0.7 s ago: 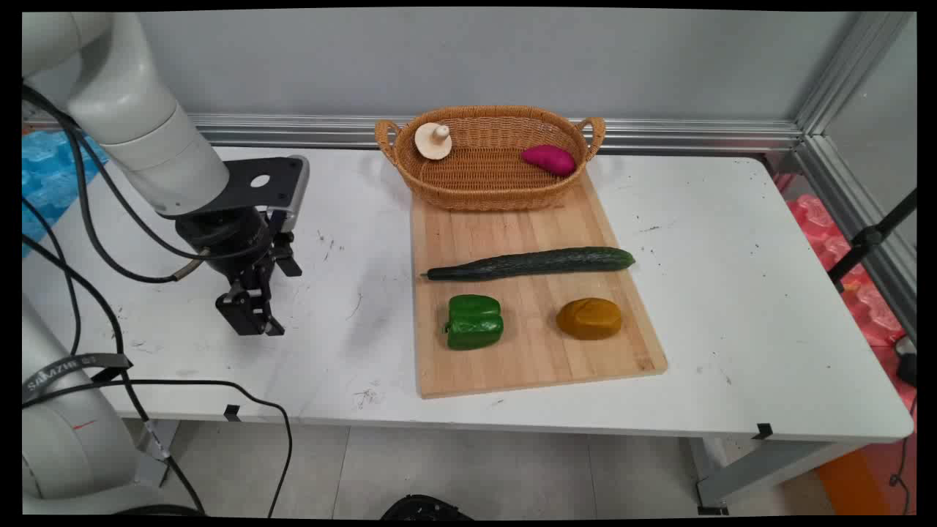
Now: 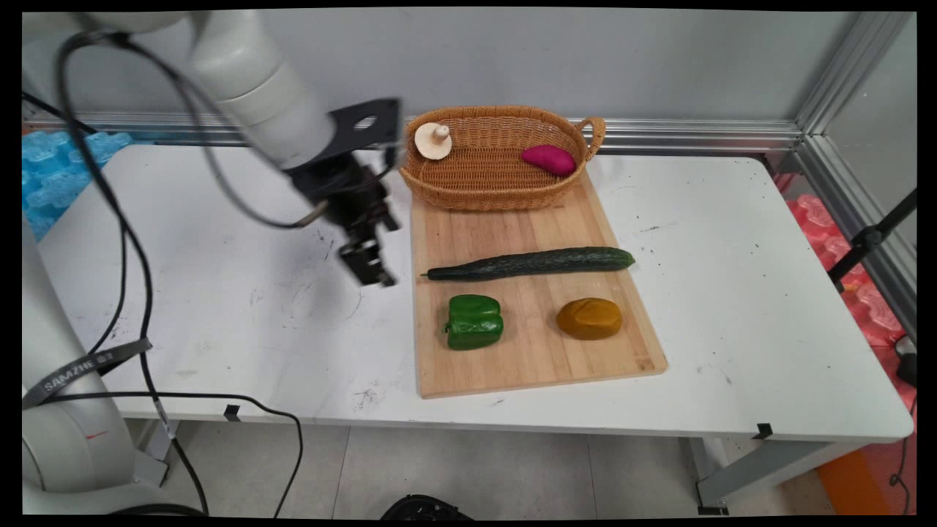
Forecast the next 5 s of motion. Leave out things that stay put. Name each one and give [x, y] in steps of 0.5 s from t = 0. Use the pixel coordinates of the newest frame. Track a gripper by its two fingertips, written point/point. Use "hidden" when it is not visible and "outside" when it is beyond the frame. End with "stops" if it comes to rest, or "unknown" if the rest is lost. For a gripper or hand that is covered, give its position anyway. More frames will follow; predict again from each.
long green cucumber: [530, 263] [530, 263] [530, 263] [530, 263] [530, 263] [535, 260] [549, 235] [543, 164] [526, 117] [513, 109] [503, 121]
black robot gripper: [387, 283]/[395, 227] [465, 265]/[463, 213] [519, 261]/[511, 212] [535, 274]/[528, 229] [543, 281]/[534, 244] [546, 271]/[540, 247] [559, 248]/[553, 223] [552, 178]/[547, 153] [536, 129]/[530, 106] [524, 119]/[517, 98] [515, 130]/[509, 109]

